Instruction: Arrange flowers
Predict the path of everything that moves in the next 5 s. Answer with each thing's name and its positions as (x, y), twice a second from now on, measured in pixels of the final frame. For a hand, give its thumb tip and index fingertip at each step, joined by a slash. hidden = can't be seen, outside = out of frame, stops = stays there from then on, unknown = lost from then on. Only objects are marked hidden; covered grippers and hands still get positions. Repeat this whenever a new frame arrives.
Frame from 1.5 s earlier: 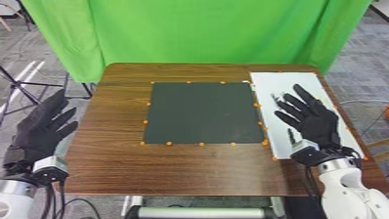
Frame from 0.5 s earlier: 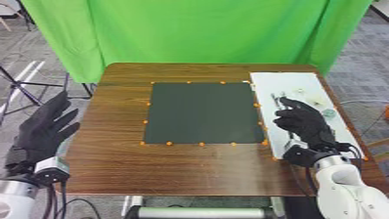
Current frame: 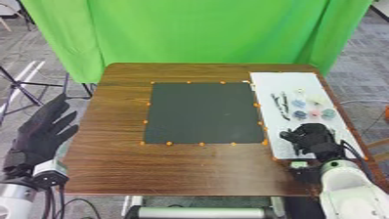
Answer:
short dark green sprig: (292, 138) (292, 138) (292, 138) (290, 139) (289, 139) (266, 132) (213, 123) (174, 123) (170, 131) stops
left hand: (20, 130)/(65, 95) (20, 130)/(65, 95) (20, 130)/(65, 96) (21, 130)/(66, 95) (21, 130)/(66, 95) (13, 129)/(60, 94) (4, 130)/(54, 93) (7, 135)/(58, 96) (13, 134)/(63, 97) (24, 128)/(70, 94) (26, 129)/(72, 95)
right hand: (280, 134)/(293, 131) (286, 143)/(301, 133) (291, 151)/(309, 134) (283, 151)/(298, 135) (284, 146)/(291, 134) (264, 131)/(270, 121) (213, 118)/(219, 105) (175, 120)/(180, 106) (170, 131)/(174, 118) (165, 130)/(168, 117) (163, 132)/(168, 117)

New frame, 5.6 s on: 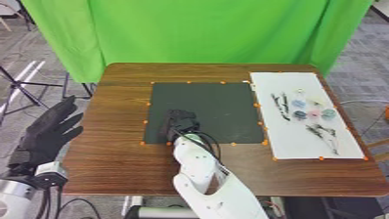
light green branching sprig: (322, 137) (322, 137) (322, 137) (322, 137) (322, 137) (322, 137) (323, 137) (324, 135) (320, 130) (295, 122) (242, 115)
left hand: (28, 130)/(74, 97) (27, 132)/(72, 99) (22, 137)/(68, 103) (10, 145)/(59, 108) (7, 147)/(56, 110) stops
right hand: (160, 133)/(168, 117) (161, 131)/(170, 116) (169, 127)/(180, 113) (206, 122)/(218, 108) (280, 124)/(295, 112) (325, 130)/(339, 118) (327, 141)/(336, 128) (326, 146)/(330, 133) (320, 140)/(324, 129) (297, 131)/(300, 122) (247, 123)/(249, 112)

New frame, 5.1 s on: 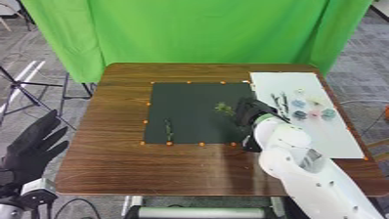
light green branching sprig: (231, 114) (211, 123) (200, 126) stops
forked dark green sprig: (281, 106) (281, 106) (281, 106) (281, 106) (281, 106) (281, 106) (281, 106) (281, 106) (281, 106) (273, 109) (252, 114)
left hand: (8, 148)/(56, 111) (11, 147)/(59, 111) (15, 146)/(62, 110) stops
right hand: (237, 122)/(238, 110) (215, 131)/(217, 120) (203, 134)/(204, 122) (199, 131)/(203, 118) (196, 125)/(205, 111) (232, 109)/(246, 93) (272, 109)/(286, 94) (274, 113)/(285, 98) (276, 113)/(284, 100) (269, 115)/(276, 102) (253, 121)/(260, 106)

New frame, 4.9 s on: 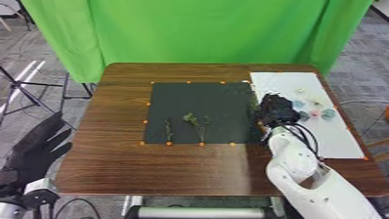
forked dark green sprig: (254, 113) (244, 118) (233, 123) (230, 123) (226, 125) stops
dark blue flower: (303, 116) (303, 116) (303, 116) (303, 116) (303, 116) hidden hidden hidden hidden (155, 110) hidden
left hand: (15, 148)/(61, 113) (16, 148)/(62, 113) (17, 147)/(64, 113) (17, 147)/(64, 113) (17, 148)/(64, 114) (17, 148)/(63, 114) (15, 148)/(62, 114) (10, 142)/(57, 109) (5, 131)/(50, 101) (2, 125)/(50, 95) (5, 126)/(57, 94)
right hand: (255, 120)/(262, 105) (244, 126)/(251, 111) (234, 131)/(240, 117) (228, 134)/(238, 118) (234, 134)/(241, 117) (267, 122)/(277, 103) (292, 120)/(302, 104) (256, 122)/(263, 108) (191, 119)/(195, 104) (151, 123)/(150, 108) (149, 131)/(146, 117)

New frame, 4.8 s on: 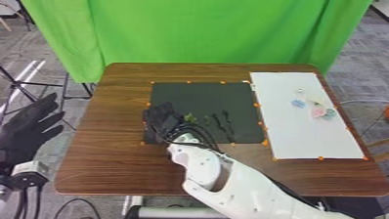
dark blue flower: hidden (152, 129) (153, 129) hidden (159, 133) stops
left hand: (4, 127)/(56, 94) (7, 126)/(58, 94) (9, 127)/(60, 95) (9, 127)/(60, 96) (3, 133)/(52, 102) (2, 137)/(50, 105) (2, 140)/(49, 107) (2, 140)/(49, 107) (2, 140)/(49, 107) (3, 139)/(50, 106) (7, 137)/(56, 103)
right hand: (149, 131)/(145, 116) (150, 131)/(146, 118) (151, 131)/(148, 117) (150, 130)/(147, 116) (156, 109)/(160, 91) (241, 109)/(248, 91) (296, 110)/(306, 93) (306, 114)/(315, 99) (304, 114)/(312, 100) (272, 106)/(277, 91) (203, 102)/(203, 85)

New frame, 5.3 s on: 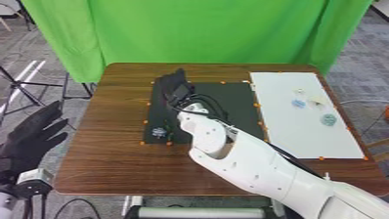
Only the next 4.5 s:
teal flower: (328, 120) (328, 120) (328, 120) (328, 120) (328, 120) (328, 120) hidden hidden (240, 93) (211, 92)
large cream flower: (316, 102) (316, 102) (316, 102) (316, 102) (316, 102) (316, 102) (321, 103) (329, 106) stops
left hand: (9, 135)/(60, 102) (16, 130)/(65, 98) (18, 130)/(67, 98) (18, 130)/(67, 99) (12, 137)/(61, 104) (6, 144)/(56, 109) stops
right hand: (162, 100)/(158, 82) (166, 107)/(162, 89) (167, 110)/(164, 93) (164, 113)/(163, 95) (187, 93)/(191, 70) (245, 91)/(255, 70) (310, 117)/(323, 103) (314, 122)/(325, 109) (269, 107)/(274, 93) (211, 98)/(214, 81)

